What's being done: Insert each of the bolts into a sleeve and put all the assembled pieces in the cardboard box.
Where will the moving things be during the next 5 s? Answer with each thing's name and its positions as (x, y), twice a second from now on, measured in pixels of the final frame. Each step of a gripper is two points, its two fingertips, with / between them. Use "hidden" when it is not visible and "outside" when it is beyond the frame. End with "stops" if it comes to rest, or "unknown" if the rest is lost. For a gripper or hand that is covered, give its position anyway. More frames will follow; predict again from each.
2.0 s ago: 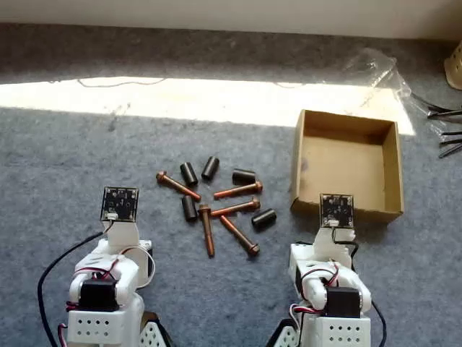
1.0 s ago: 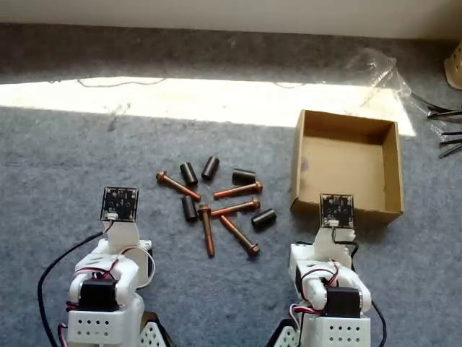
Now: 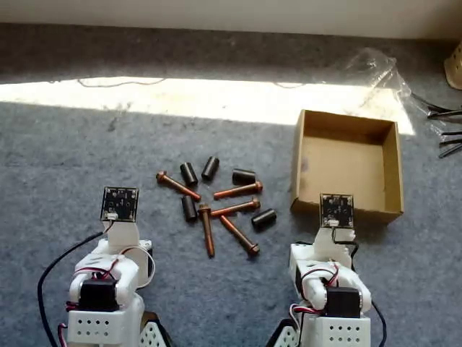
left gripper: (136, 256)/(140, 256) (138, 255)/(142, 255) (139, 254)/(143, 255) (131, 239)/(135, 241) (104, 207)/(108, 208) (95, 193)/(99, 193) (124, 209)/(129, 210) (140, 224)/(145, 225) (142, 226)/(146, 226) (140, 224)/(145, 225) (139, 222)/(143, 223)
right gripper: (310, 260)/(314, 260) (286, 256)/(290, 255) (271, 256)/(275, 254) (274, 251)/(278, 248) (311, 243)/(315, 241) (312, 221)/(317, 218) (288, 205)/(294, 199) (273, 201)/(283, 187) (264, 217)/(271, 197) (263, 227)/(267, 205) (267, 233)/(266, 209)

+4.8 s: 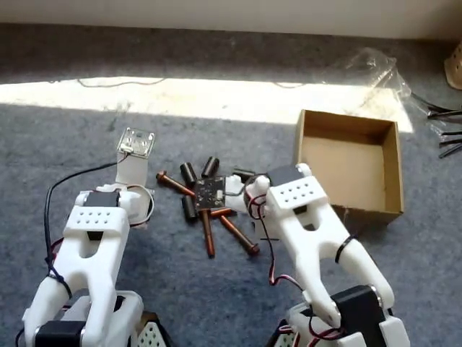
right gripper: (265, 234)/(267, 210) (269, 232)/(264, 207) (270, 231)/(264, 207) (269, 231)/(260, 209) (268, 230)/(260, 209) (268, 227)/(261, 210) (267, 226)/(262, 211) (267, 226)/(262, 211) (267, 225)/(263, 211) (264, 219)/(266, 205) (259, 207)/(271, 197)

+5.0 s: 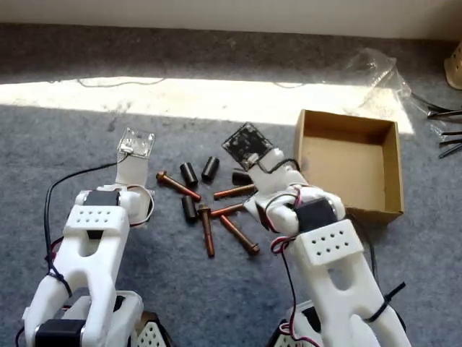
black cylindrical sleeve: hidden (278, 201) (289, 207) (294, 208) stops
copper-colored bolt: (178, 186) (178, 186) (178, 186) (178, 186) (178, 186) (178, 186) (178, 186) (177, 189) (173, 191) (167, 191) (165, 190)
black cylindrical sleeve: (189, 208) (189, 208) (189, 208) (189, 208) (189, 208) (189, 208) (189, 208) (182, 232) (178, 252) stops
left gripper: (138, 221)/(142, 222) (156, 218)/(160, 219) (152, 207)/(165, 205) (147, 199)/(166, 188) (149, 193)/(168, 177) (154, 190)/(172, 175) (157, 189)/(174, 176) (161, 188)/(177, 178) (163, 185)/(179, 180) (161, 181)/(179, 183) (159, 179)/(178, 183)
right gripper: (259, 207)/(271, 197) (270, 202)/(286, 197) (280, 206)/(297, 203) (285, 206)/(302, 204) stops

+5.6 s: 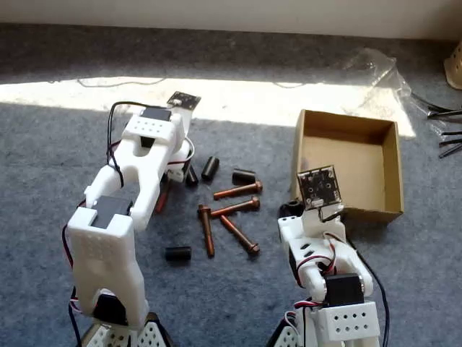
black cylindrical sleeve: (292, 208) (292, 208) (292, 208) (292, 208) (292, 208) (292, 208) (259, 210) (233, 196) (234, 181) (236, 185) (219, 197)
copper-colored bolt: (165, 188) (166, 187) (166, 187) (166, 186) (167, 184) (168, 184) (155, 179) (142, 178) hidden hidden (141, 134)
left gripper: (159, 178)/(178, 182) (159, 176)/(178, 181) (159, 174)/(176, 179) (160, 173)/(175, 177) (165, 172)/(175, 175) (167, 171)/(176, 173) (155, 165)/(164, 168) (142, 161)/(151, 164) (129, 150)/(139, 153) (130, 148)/(139, 151) (133, 124)/(144, 124)
right gripper: (284, 207)/(301, 205) (284, 207)/(301, 205) (284, 207)/(301, 205) (284, 207)/(301, 205) (284, 207)/(301, 205) (284, 207)/(301, 205) (250, 211)/(266, 204) (223, 196)/(240, 189) (224, 179)/(240, 172) (225, 183)/(243, 177) (208, 195)/(224, 186)

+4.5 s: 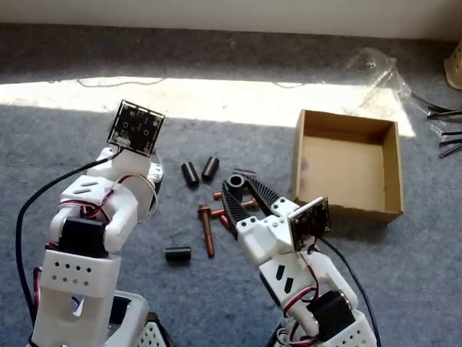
black cylindrical sleeve: (236, 185) (219, 197) (218, 191) (218, 191) hidden hidden hidden hidden hidden (215, 192) (229, 187)
copper-colored bolt: hidden (141, 134) (169, 127) (193, 125) (205, 139) (216, 153) (219, 160) (217, 168) (214, 177) (214, 186) (228, 187)
left gripper: (130, 148)/(139, 151) (133, 124)/(144, 124) (164, 116)/(175, 118) (189, 114)/(201, 117) (200, 128)/(212, 132) (210, 142)/(224, 147) (214, 150)/(227, 154) (212, 159)/(225, 163) (208, 169)/(222, 173) (207, 173)/(225, 179) (195, 168)/(217, 176)
right gripper: (225, 183)/(243, 177) (208, 195)/(224, 186) (207, 189)/(223, 180) (207, 188)/(224, 180) (207, 188)/(224, 180) (207, 188)/(224, 180) (207, 188)/(224, 180) (206, 189)/(223, 181) (204, 191)/(221, 182) (204, 190)/(221, 182) (219, 185)/(236, 178)

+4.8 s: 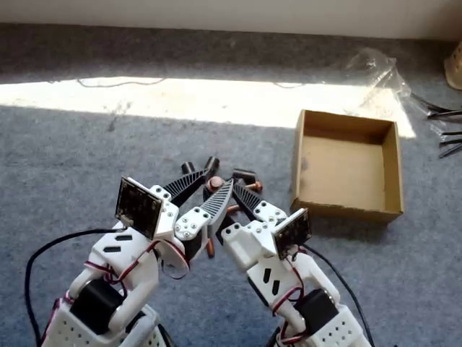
black cylindrical sleeve: (216, 192) (248, 180) (280, 168) (312, 155) hidden hidden hidden (305, 168) stops
copper-colored bolt: (216, 191) (247, 180) (279, 170) (310, 159) hidden (314, 176) (309, 176) (305, 176) stops
left gripper: (209, 170)/(233, 179) (175, 166)/(192, 172) (141, 162)/(151, 165) (107, 158)/(110, 158) (110, 162)/(113, 162) (113, 166)/(117, 166) (115, 167)/(118, 167) (113, 168)/(116, 168) (98, 172)/(102, 172) (92, 173)/(95, 173) (88, 174)/(92, 174)
right gripper: (206, 189)/(223, 181) (238, 178)/(256, 172) (270, 167)/(288, 162) (302, 155)/(320, 153) (311, 166)/(328, 164) (308, 171)/(325, 168) (312, 164)/(332, 161) (306, 164)/(328, 160) (251, 204)/(269, 191) (225, 254)/(234, 234) (215, 279)/(218, 256)

